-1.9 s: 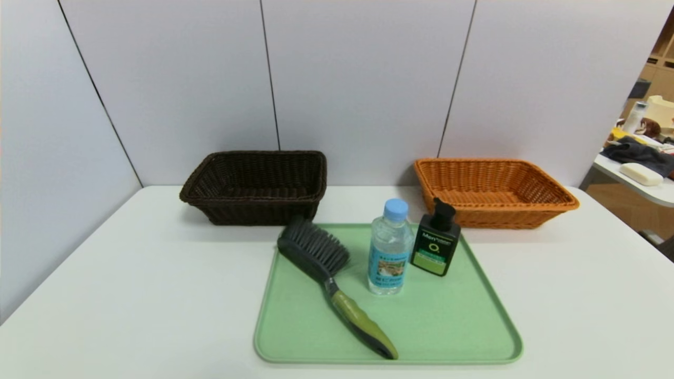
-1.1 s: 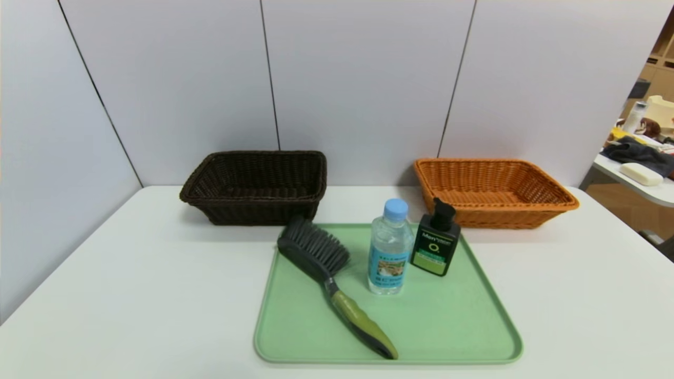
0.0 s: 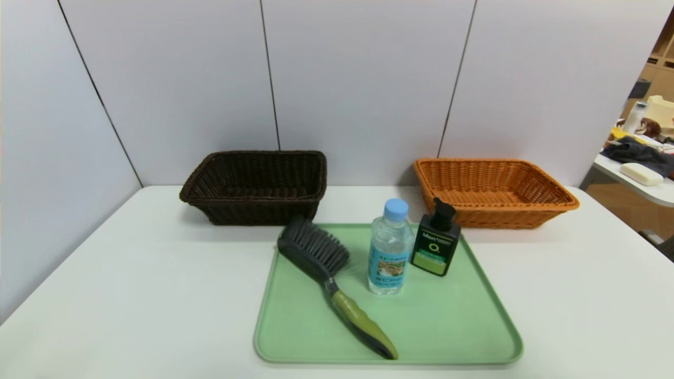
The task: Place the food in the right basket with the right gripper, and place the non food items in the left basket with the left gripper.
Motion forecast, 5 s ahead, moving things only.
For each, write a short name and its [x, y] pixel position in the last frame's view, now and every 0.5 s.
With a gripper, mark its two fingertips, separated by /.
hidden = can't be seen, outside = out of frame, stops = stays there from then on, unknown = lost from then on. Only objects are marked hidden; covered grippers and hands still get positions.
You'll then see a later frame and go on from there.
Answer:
robot's left gripper: outside outside/[46, 271] [43, 221]/[107, 230] [114, 214]/[173, 224] [118, 222]/[179, 233] [122, 223]/[183, 234] [131, 224]/[190, 236] [134, 224]/[193, 236] stops
robot's right gripper: outside outside [477, 231]/[517, 198] [434, 261]/[478, 229] [411, 262]/[459, 230] [400, 264]/[448, 234] [381, 258]/[428, 233] [375, 254]/[421, 234] [370, 253]/[416, 233] [365, 243]/[410, 226] [365, 250]/[408, 233]

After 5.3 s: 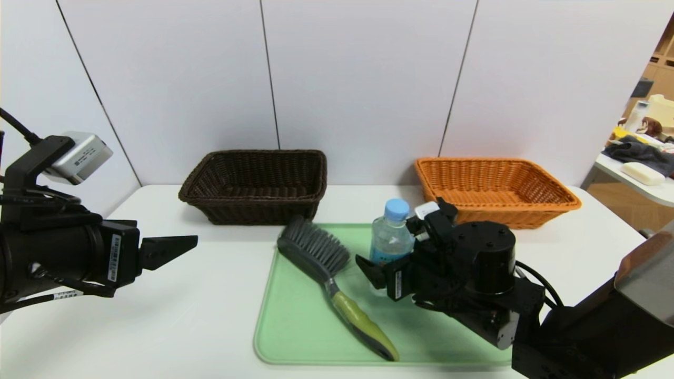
clear water bottle with blue cap: [391, 249] [392, 248] [393, 247] [394, 246] [392, 231] [422, 164] [478, 86] [517, 76] [522, 99] [513, 122] [501, 143]
robot's left gripper: [136, 227]/[195, 239] [138, 229]/[196, 241] [138, 231]/[196, 243] [141, 231]/[198, 244] [143, 232]/[200, 246] [144, 233]/[201, 247] [143, 232]/[201, 246] [146, 231]/[203, 244] [153, 232]/[209, 245] [162, 222]/[217, 234] [163, 219]/[218, 231]
robot's right gripper: [364, 251]/[408, 234] [362, 250]/[406, 233] [365, 245]/[402, 231] [374, 243]/[395, 235] [371, 227]/[393, 219] [386, 168]/[411, 162] [450, 79]/[478, 79] [496, 77]/[522, 78] [502, 106]/[524, 111] [495, 124]/[514, 132] [479, 152]/[498, 157]

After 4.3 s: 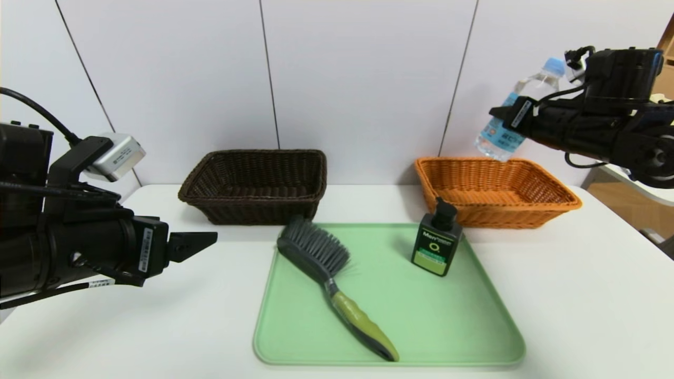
clear water bottle with blue cap: [519, 113] [506, 133] [494, 154] [480, 168] [473, 169] stops
robot's left gripper: [159, 223]/[214, 235] [163, 221]/[218, 233] [163, 218]/[219, 230] [163, 218]/[219, 230] [163, 218]/[219, 230] [161, 216]/[217, 228] [165, 214]/[221, 229] [191, 199]/[248, 219] [225, 198]/[284, 221] [247, 224]/[312, 239] [275, 241]/[341, 238]
robot's right gripper: [502, 110]/[521, 119] [485, 141]/[504, 148] [477, 159]/[496, 163] [472, 156]/[501, 162] [474, 148]/[512, 152] [497, 119]/[546, 123] [528, 89]/[589, 90] [597, 120]/[664, 116] [661, 135]/outside outside outside

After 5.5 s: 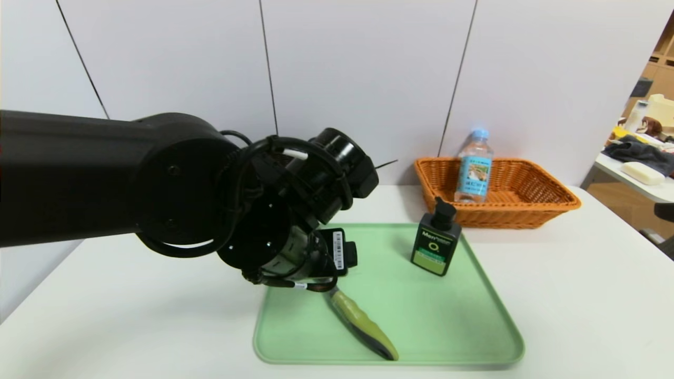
robot's left gripper: [283, 266]/[348, 262] [294, 282]/[355, 279] [297, 285]/[355, 280] [298, 284]/[354, 277] [301, 283]/[356, 276] [316, 281]/[336, 279] [321, 282]/[330, 281] [324, 280]/[334, 279] [336, 270]/[338, 269] [336, 270]/[338, 269] [331, 276]/[333, 276]
robot's right gripper: [666, 200]/outside [658, 205]/outside [656, 209]/outside [655, 211]/outside [661, 212]/outside [660, 216]/outside [669, 212]/outside [665, 215]/outside [661, 223]/outside [659, 223]/outside [656, 225]/outside

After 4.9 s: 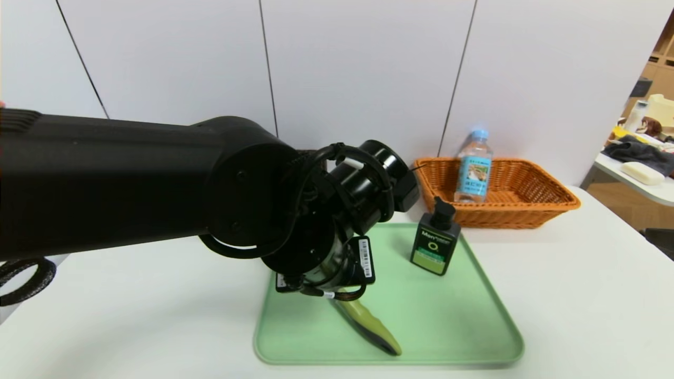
robot's left gripper: [333, 273]/[335, 273] [321, 289]/[323, 289] [322, 286]/[324, 286] [324, 283]/[326, 283] [307, 284]/[343, 284] [312, 281]/[364, 276] [318, 285]/[372, 277] [312, 281]/[365, 270] [309, 278]/[360, 264] [310, 278]/[361, 264] [312, 269]/[361, 254]
robot's right gripper: [656, 225]/outside [655, 227]/outside [654, 228]/outside [654, 231]/outside [652, 232]/outside [650, 237]/outside [652, 240]/outside [648, 246]/outside [647, 251]/outside [645, 251]/outside [637, 253]/outside

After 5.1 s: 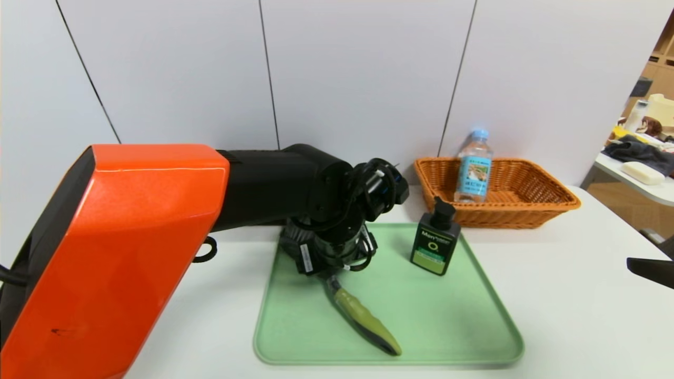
black brush with green handle: [333, 277] [333, 277] [333, 277] [333, 277] [334, 277] [335, 277] [335, 276] [328, 273] [335, 288] [345, 305] [345, 306]
robot's left gripper: [312, 268]/[361, 252] [301, 259]/[347, 243] [300, 260]/[346, 243] [301, 261]/[348, 245] [301, 261]/[348, 244] [314, 257]/[335, 250] [315, 258]/[329, 253] [314, 260]/[325, 257] [325, 274]/[336, 271] [341, 281]/[342, 281] [346, 282]/[348, 282]
robot's right gripper: [636, 254]/outside [633, 261]/outside [631, 264]/outside [627, 266]/outside [628, 266]/outside [631, 264]/outside [632, 250]/outside [627, 252]/outside [629, 247]/outside [627, 244]/outside [622, 245]/outside

